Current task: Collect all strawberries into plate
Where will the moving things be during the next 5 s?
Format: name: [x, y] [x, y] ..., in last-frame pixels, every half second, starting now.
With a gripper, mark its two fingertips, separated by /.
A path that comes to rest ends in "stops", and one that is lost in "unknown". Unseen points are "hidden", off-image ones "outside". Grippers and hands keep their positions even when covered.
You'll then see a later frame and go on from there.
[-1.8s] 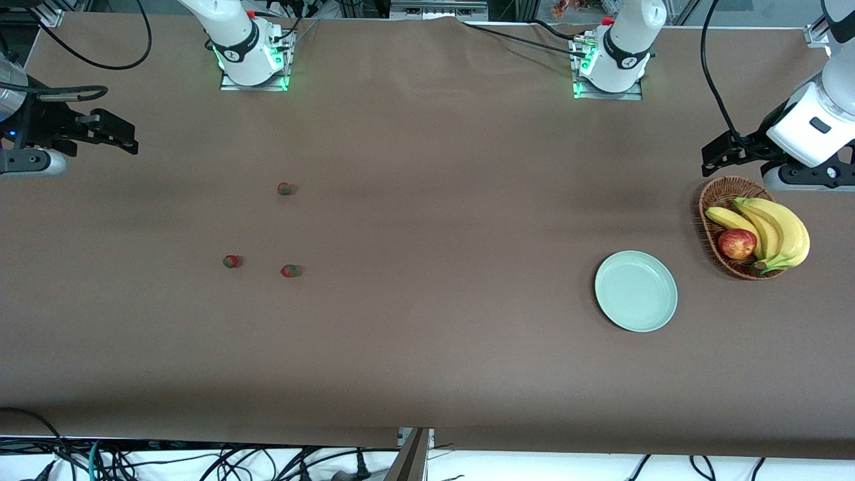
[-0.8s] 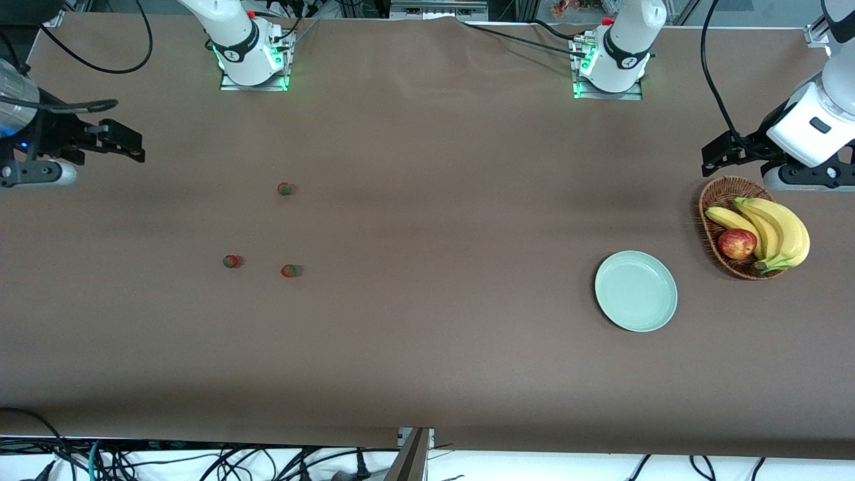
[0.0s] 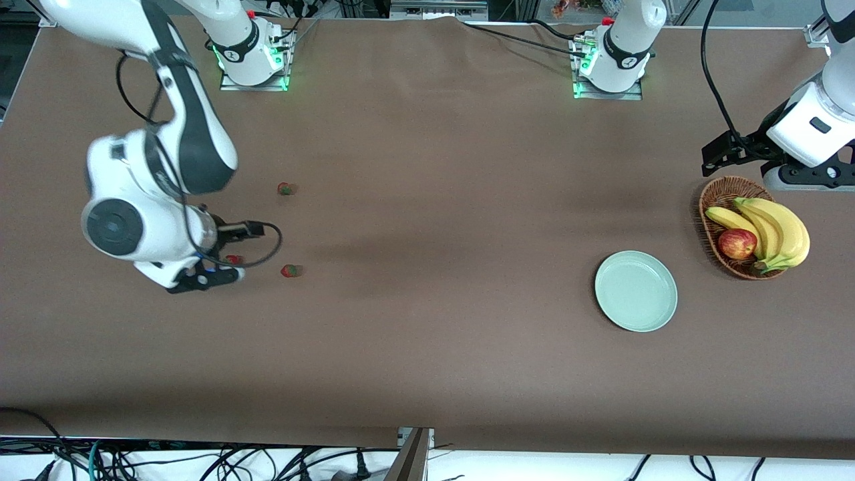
robot's left gripper: [705, 171]/[759, 172] [705, 171]/[759, 172] [705, 171]/[759, 172] [705, 171]/[759, 172] [705, 171]/[759, 172] [705, 171]/[759, 172] [705, 171]/[759, 172] [705, 171]/[759, 172] [706, 171]/[759, 171] [706, 171]/[759, 171] [668, 160]/[719, 166]
robot's right gripper: [213, 241]/[255, 234] [248, 267]/[285, 260] [260, 278]/[294, 272] [265, 278]/[299, 272] [274, 275]/[300, 271] [281, 276]/[295, 273] [337, 266]/[351, 266] [435, 233]/[449, 236] [486, 222]/[500, 222] [479, 231]/[504, 231] [411, 251]/[449, 253]

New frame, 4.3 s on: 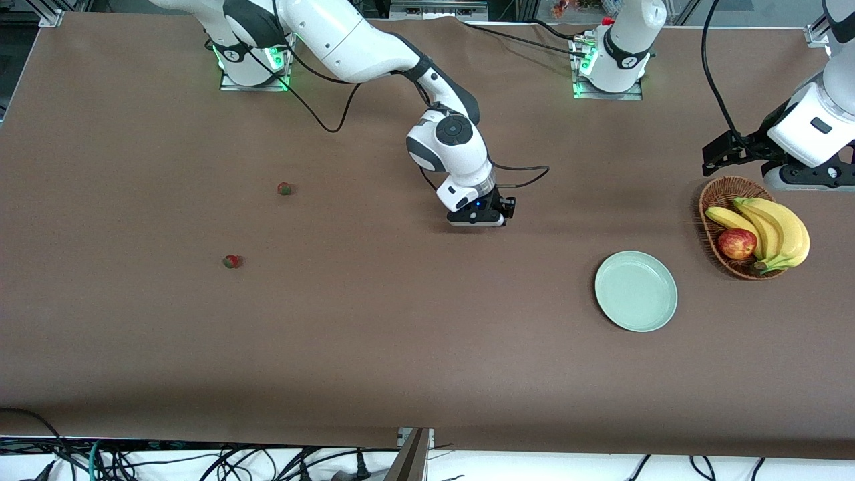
robot's left gripper: [706, 171]/[759, 171] [693, 167]/[745, 170] [627, 169]/[672, 178] [547, 206]/[588, 210] [492, 221]/[528, 223] [477, 217]/[511, 220] [482, 224]/[515, 229] [484, 225]/[514, 229] [496, 224]/[509, 226] [548, 235]/[562, 239] [628, 260]/[641, 269]
robot's right gripper: [486, 224]/[504, 224] [439, 248]/[476, 250] [362, 251]/[401, 251] [291, 254]/[332, 249] [275, 240]/[313, 236] [271, 212]/[306, 209] [267, 191]/[301, 189] [264, 190]/[297, 188] [267, 192]/[296, 190] [277, 193]/[288, 192] [287, 214]/[299, 214]

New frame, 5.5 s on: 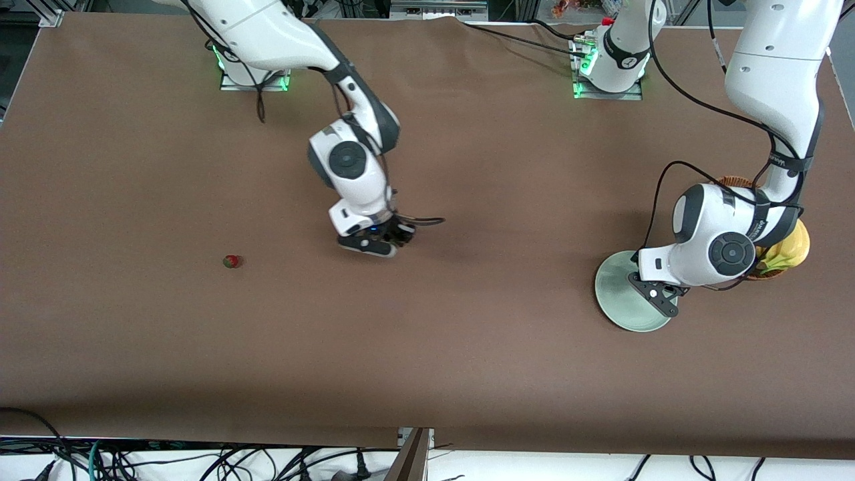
small red strawberry: [231, 261] [231, 261] [231, 261] [231, 261] [231, 261] hidden hidden hidden hidden hidden [248, 263]
robot's left gripper: [641, 270]/[652, 279] [638, 269]/[662, 290] [625, 262]/[654, 290] [593, 249]/[623, 272] [534, 231]/[568, 245] [511, 230]/[543, 245] [501, 231]/[531, 246] [510, 239]/[522, 244] [555, 246]/[567, 252] [619, 277]/[628, 287] [613, 281]/[624, 294]
robot's right gripper: [391, 242]/[402, 245] [465, 240]/[476, 243] [485, 238]/[501, 240] [434, 261]/[470, 265] [339, 265]/[379, 265] [253, 269]/[293, 266] [222, 267]/[260, 262] [208, 262]/[243, 257] [216, 260]/[243, 256] [226, 259]/[237, 257] [277, 267]/[289, 265]

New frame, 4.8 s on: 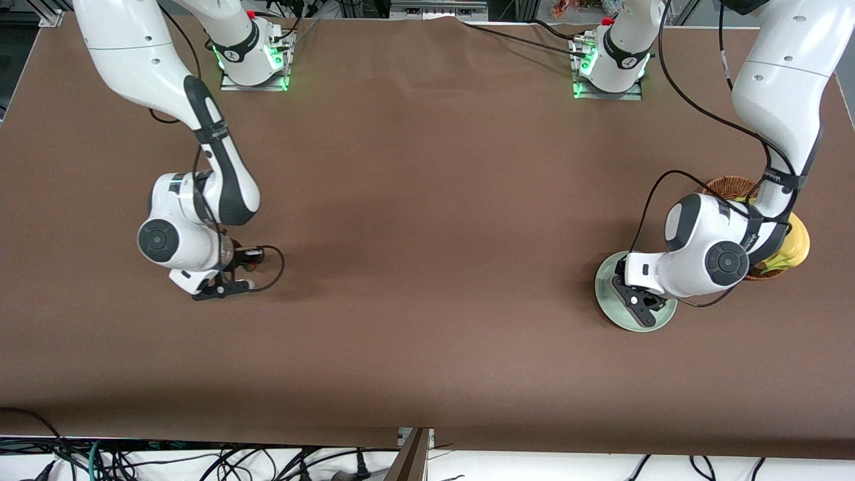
small red strawberry: [248, 263] hidden hidden hidden [489, 250] [489, 250] hidden hidden hidden hidden hidden
robot's left gripper: [619, 282]/[627, 292] [613, 278]/[632, 303] [625, 266]/[655, 294] [604, 250]/[638, 269] [587, 241]/[620, 256] [531, 233]/[566, 243] [483, 238]/[518, 251] [473, 243]/[504, 257] [474, 242]/[505, 255] [483, 247]/[496, 253] [519, 260]/[530, 266]
robot's right gripper: [243, 262]/[255, 260] [342, 262]/[354, 262] [446, 253]/[457, 255] [483, 243]/[497, 244] [441, 258]/[477, 263] [353, 270]/[394, 271] [236, 258]/[282, 252] [172, 230]/[220, 226] [120, 192]/[172, 189] [109, 153]/[161, 150] [89, 140]/[143, 138]

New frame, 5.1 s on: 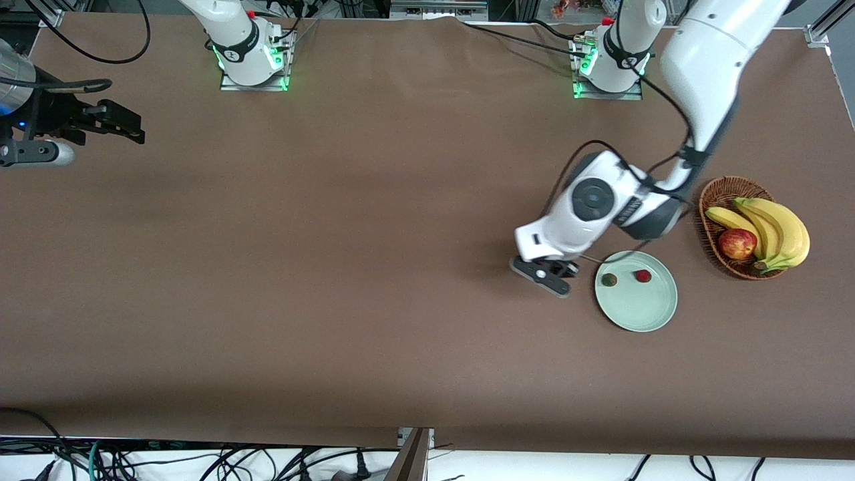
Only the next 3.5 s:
robot's left gripper: [532, 265]/[544, 271] [608, 286]/[617, 296] [633, 295]/[642, 307] [631, 283]/[655, 316] [631, 246]/[666, 278] [645, 212]/[696, 235] [696, 202]/[751, 211] [687, 185]/[740, 191]
robot's right gripper: [87, 141]/[141, 139] [67, 142]/[122, 140] [70, 143]/[125, 140] stops

